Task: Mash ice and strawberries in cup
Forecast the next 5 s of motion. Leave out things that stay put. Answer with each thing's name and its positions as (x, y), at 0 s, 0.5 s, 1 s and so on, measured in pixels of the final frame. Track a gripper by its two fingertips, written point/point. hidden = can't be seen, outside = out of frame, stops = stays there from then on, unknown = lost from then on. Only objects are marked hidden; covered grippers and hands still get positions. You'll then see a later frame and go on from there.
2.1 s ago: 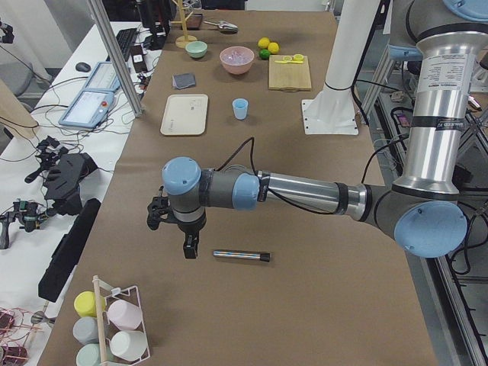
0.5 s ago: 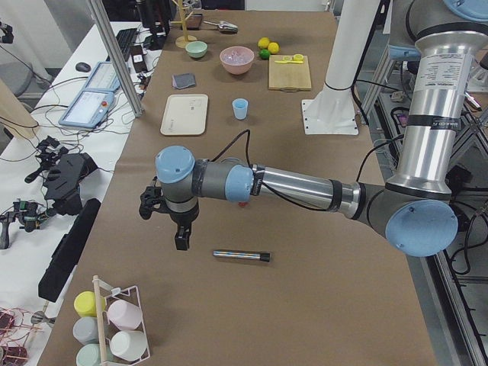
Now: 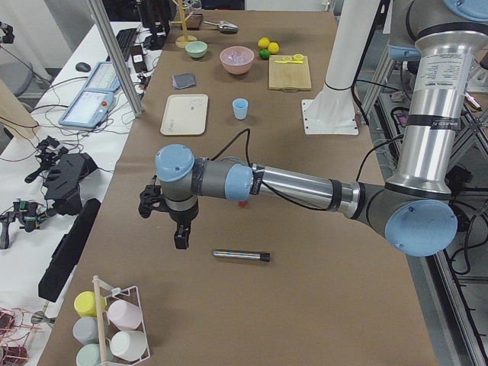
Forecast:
robot's left gripper: (185, 246)/(191, 219) (186, 246)/(191, 220) (190, 250)/(195, 223) (195, 256)/(200, 229) (196, 259)/(200, 231) (196, 256)/(200, 229) (195, 255)/(200, 228) (198, 260)/(201, 232) (198, 262)/(200, 234) (198, 262)/(201, 235) (199, 265)/(203, 238)
robot's right gripper: (243, 4)/outside (244, 5)/outside (244, 5)/outside (246, 6)/outside (246, 6)/outside (245, 6)/outside (245, 5)/outside (244, 5)/outside (244, 5)/outside (236, 8)/(235, 3) (230, 26)/(229, 21)

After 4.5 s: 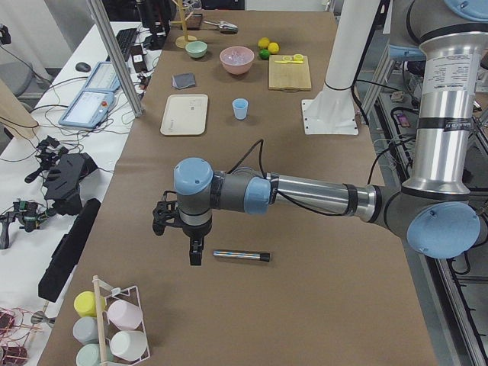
robot's left gripper: (198, 263)/(201, 235) (199, 265)/(203, 238) (196, 263)/(201, 235) (196, 261)/(200, 234) (195, 260)/(199, 233) (194, 260)/(199, 233) (194, 259)/(199, 232) (195, 258)/(199, 231) (195, 256)/(200, 229) stops
robot's right gripper: (236, 9)/(234, 3) (230, 27)/(229, 22) (230, 46)/(229, 40) (234, 55)/(231, 49) (234, 61)/(232, 54) (233, 64)/(231, 57) (233, 65)/(231, 58) (234, 66)/(232, 59) (234, 66)/(233, 60) (234, 67)/(234, 63) (234, 68)/(234, 64)

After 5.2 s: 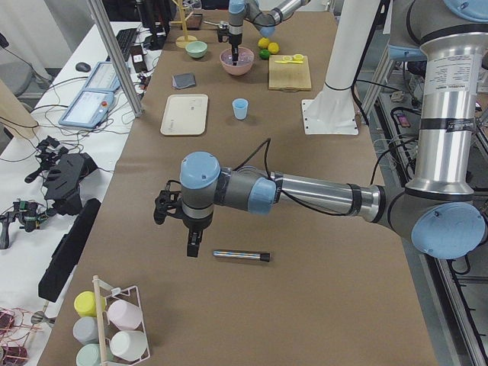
clear ice cube: (235, 62) (231, 57) (231, 65) (230, 74) (231, 84) (232, 95) hidden hidden hidden hidden hidden
robot's left gripper: (194, 253)/(199, 226) (194, 253)/(199, 226) (196, 254)/(200, 227) (199, 258)/(203, 231) (201, 263)/(204, 235) (200, 263)/(204, 235) (198, 263)/(201, 236) (196, 262)/(199, 234) (195, 262)/(199, 234) stops
robot's right gripper: (234, 67)/(233, 63) (231, 59)/(230, 55) (227, 56)/(227, 53) (230, 72)/(228, 70) (234, 88)/(232, 85) (232, 96)/(230, 92) (232, 101)/(230, 97) (233, 101)/(231, 97) (235, 102)/(233, 98) (236, 101)/(233, 94) (226, 80)/(224, 74)

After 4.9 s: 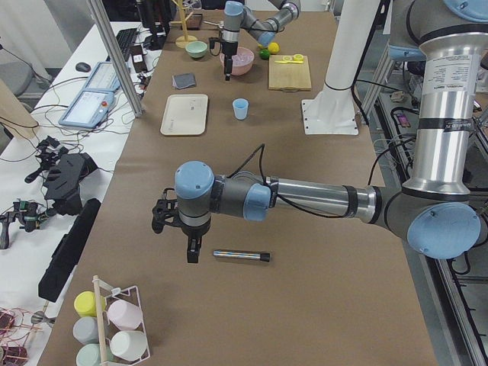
clear ice cube: (242, 63) (242, 63) (242, 63) (242, 63) (242, 63) (242, 63) (242, 63) (242, 63) (238, 58) (233, 56) (236, 75)
robot's left gripper: (195, 259)/(198, 231) (193, 255)/(198, 228) (192, 251)/(197, 224) (191, 250)/(196, 223) (192, 248)/(197, 221) (194, 245)/(199, 219) (195, 244)/(201, 217) (195, 242)/(201, 215) (195, 242)/(201, 215) (197, 244)/(203, 217) (200, 251)/(204, 223)
robot's right gripper: (227, 83)/(225, 77) (225, 62)/(224, 56) (233, 58)/(231, 51) (236, 62)/(234, 54) (239, 65)/(236, 58) (242, 67)/(238, 60) (242, 70)/(238, 64) (241, 68)/(240, 66) (239, 61)/(238, 59) (232, 57)/(231, 56) (235, 77)/(234, 76)

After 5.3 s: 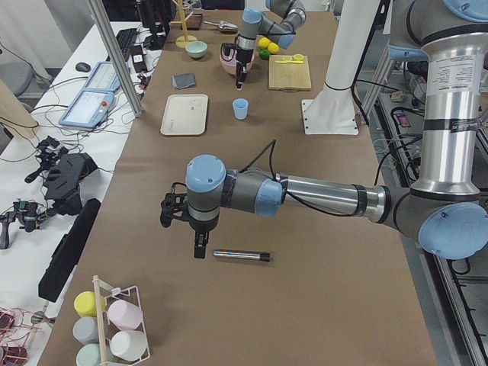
robot's left gripper: (200, 254)/(204, 227) (199, 257)/(203, 229) (197, 256)/(201, 229) (193, 243)/(197, 216) (209, 206)/(214, 185) (226, 203)/(228, 183) (236, 201)/(238, 182) (236, 205)/(238, 188) (240, 207)/(243, 190) (241, 208)/(244, 194) (241, 205)/(243, 198)
robot's right gripper: (237, 90)/(236, 88) (236, 102)/(235, 100) (237, 103)/(235, 99) (235, 89)/(233, 81) (224, 59)/(224, 53) (220, 47)/(220, 41) stops

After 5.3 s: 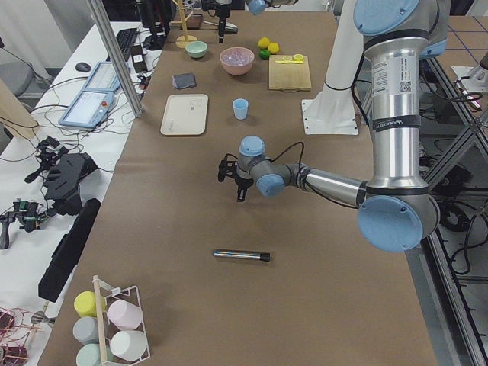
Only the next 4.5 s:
robot's left gripper: (239, 200)/(240, 194) (224, 173)/(226, 167) (230, 124)/(230, 118) (241, 100)/(240, 94) (239, 100)/(238, 95) (240, 104)/(239, 93) (241, 103)/(240, 88) (237, 108)/(237, 93) (226, 129)/(228, 113) (200, 189)/(208, 171)
robot's right gripper: (220, 44)/(221, 38) (221, 44)/(222, 38) (221, 43)/(222, 37) (221, 43)/(221, 37) (221, 43)/(222, 37) (221, 43)/(222, 36) (215, 36)/(217, 28) (213, 22)/(213, 14) (217, 16)/(218, 7) (223, 10)/(224, 2)

